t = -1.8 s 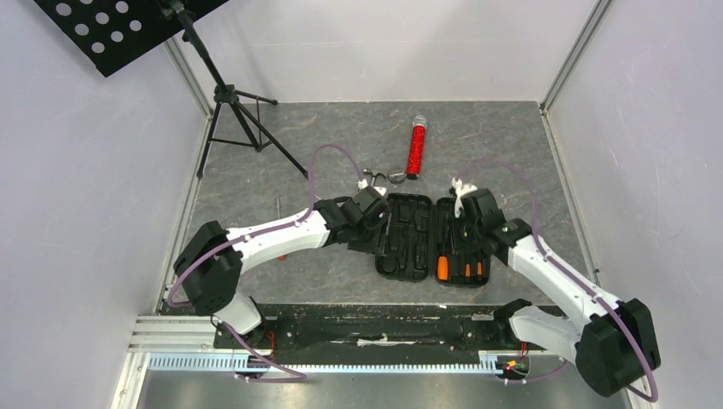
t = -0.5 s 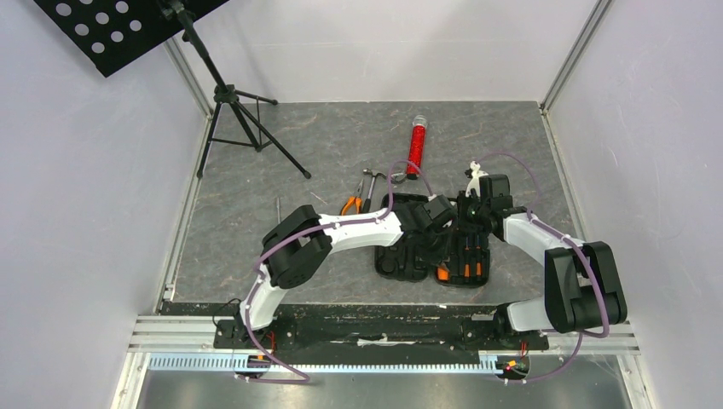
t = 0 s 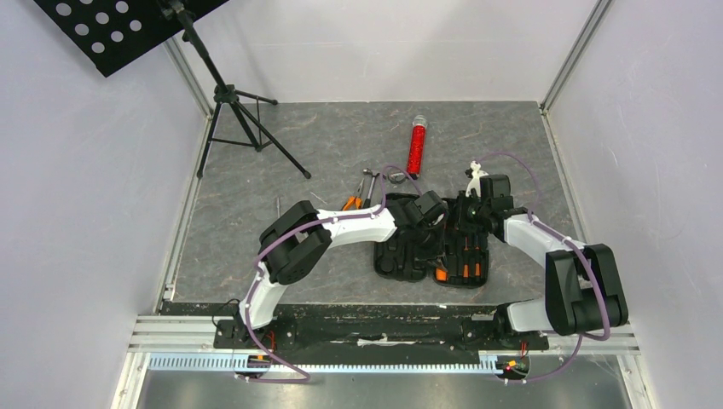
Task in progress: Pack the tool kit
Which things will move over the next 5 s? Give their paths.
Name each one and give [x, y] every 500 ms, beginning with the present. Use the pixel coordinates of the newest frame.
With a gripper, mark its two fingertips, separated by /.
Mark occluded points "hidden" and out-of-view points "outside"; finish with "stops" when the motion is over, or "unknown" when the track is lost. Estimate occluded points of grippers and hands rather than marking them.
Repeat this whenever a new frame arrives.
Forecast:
robot's left gripper: [446, 269]/[446, 269] [446, 269]/[446, 269] [446, 268]/[446, 268] [441, 268]/[441, 268] [439, 264]/[439, 264] [441, 259]/[441, 259] [440, 258]/[445, 257] [390, 223]/[402, 220] [312, 187]/[326, 184] [284, 183]/[299, 181] [272, 181]/[288, 179]
robot's right gripper: [445, 222]/[446, 222] [443, 215]/[444, 215] [443, 220]/[443, 220] [442, 220]/[442, 220] [445, 218]/[445, 218] [446, 212]/[446, 212] [451, 190]/[458, 190] [443, 228]/[449, 228] [442, 242]/[443, 242] [441, 231]/[442, 231] [440, 238]/[441, 238]

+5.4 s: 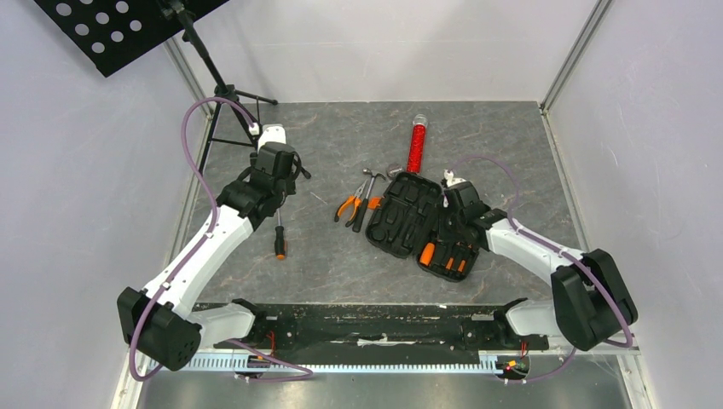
black and orange screwdriver: [279, 229] [279, 229] [279, 229] [279, 229] [279, 228] [280, 225] [327, 190] [355, 192] [377, 222] [402, 236] [408, 241]
robot's left gripper: [269, 180]/[285, 179] [266, 180]/[282, 178] [261, 183]/[283, 180] [254, 222]/[275, 215] [271, 244]/[286, 239] [281, 241]/[290, 238] [317, 203]/[327, 207] [334, 196]/[339, 207] [361, 215]/[361, 227] [375, 222]/[374, 234] [381, 228]/[379, 240]
robot's right gripper: [439, 237]/[439, 237] [424, 207]/[435, 205] [422, 225]/[436, 223] [429, 236]/[441, 233] [427, 236]/[437, 233] [424, 239]/[437, 234] [423, 211]/[446, 201] [417, 201]/[437, 183] [395, 223]/[402, 203] [384, 236]/[389, 219] [381, 236]/[382, 232]

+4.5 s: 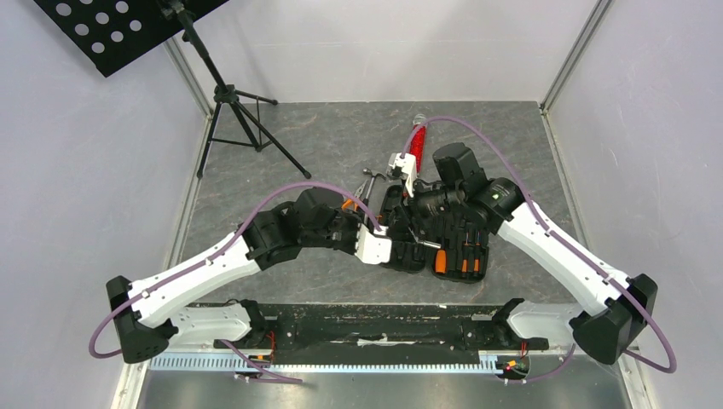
black and orange screwdriver: [404, 237] [408, 242] [412, 241] [441, 242] [457, 241] [456, 239] [456, 237] stops
robot's left gripper: [376, 223]/[374, 235] [381, 228]/[379, 240] [382, 224]/[380, 237] [358, 191]/[369, 222] [297, 168]/[328, 182] [297, 166]/[328, 179] [296, 166]/[327, 178] [297, 166]/[328, 178] [297, 166]/[328, 178] [302, 167]/[332, 180] [317, 171]/[346, 185]
robot's right gripper: [383, 236]/[388, 219] [382, 235]/[383, 233] [385, 233]/[386, 231] [428, 229]/[430, 228] [459, 225]/[462, 225] [456, 222]/[459, 223] [458, 218]/[461, 219] [457, 217]/[462, 219] [457, 195]/[470, 198] [457, 215]/[463, 215] [460, 219]/[462, 219]

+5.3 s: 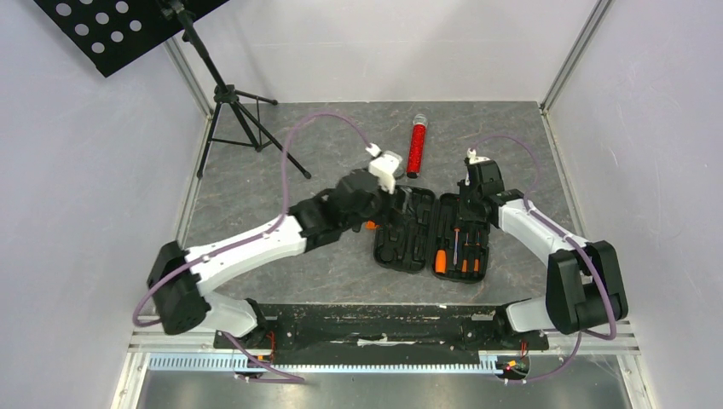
robot's left gripper: [390, 200]/[412, 212] [450, 256]/[456, 257] [462, 262]/[463, 262] [451, 265]/[451, 265] [445, 252]/[456, 254] [448, 251]/[454, 253] stops

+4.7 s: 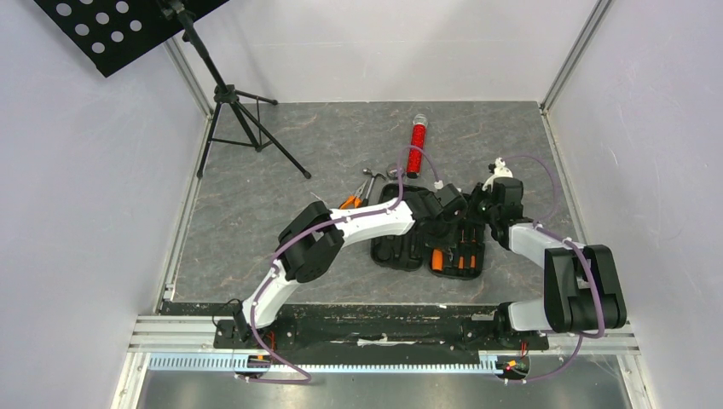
black open tool case: [429, 232] [430, 228] [432, 228] [431, 227] [423, 224] [414, 223] [411, 223] [415, 229] [424, 249] [427, 260] [427, 260]
black and orange screwdriver: [458, 229] [450, 226] hidden hidden [452, 224] [448, 225] [442, 225] [442, 229] [449, 249] [453, 260] [453, 260]
robot's left gripper: [449, 255]/[449, 255] [450, 250]/[450, 250] [451, 249]/[451, 249] [454, 250]/[454, 250] [435, 241]/[448, 244] [401, 221]/[416, 222] [350, 202]/[369, 201] [360, 223]/[368, 223] [366, 258]/[378, 259] [346, 231]/[368, 231] [308, 179]/[330, 177]
robot's right gripper: [459, 210]/[459, 210] [454, 205]/[454, 205] [455, 204]/[455, 204] [466, 223]/[467, 223] [469, 213]/[471, 213] [457, 215]/[461, 216] [445, 209]/[452, 210] [436, 208]/[443, 209] [449, 222]/[454, 222] [460, 245]/[463, 245] [454, 264]/[454, 264]

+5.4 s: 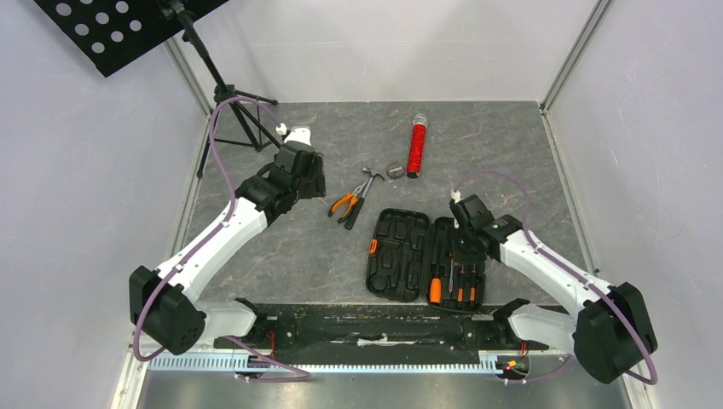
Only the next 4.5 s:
black open tool case: [427, 260] [427, 260] [427, 258] [435, 242] stops
black and orange screwdriver: [453, 260] [453, 260] [452, 257] [456, 237] stops
robot's left gripper: [298, 184]/[321, 183] [333, 205]/[354, 208] [360, 239]/[373, 240] [369, 237]/[379, 238] [355, 217]/[372, 216] [297, 172]/[318, 171] [290, 178]/[311, 178] stops
robot's right gripper: [454, 262]/[454, 262] [452, 234]/[459, 233] [454, 234]/[455, 234] [451, 215]/[453, 215] [461, 234]/[461, 234] [459, 241]/[459, 241] [460, 243]/[460, 243] [460, 227]/[460, 227] [459, 240]/[459, 240] [459, 242]/[459, 242]

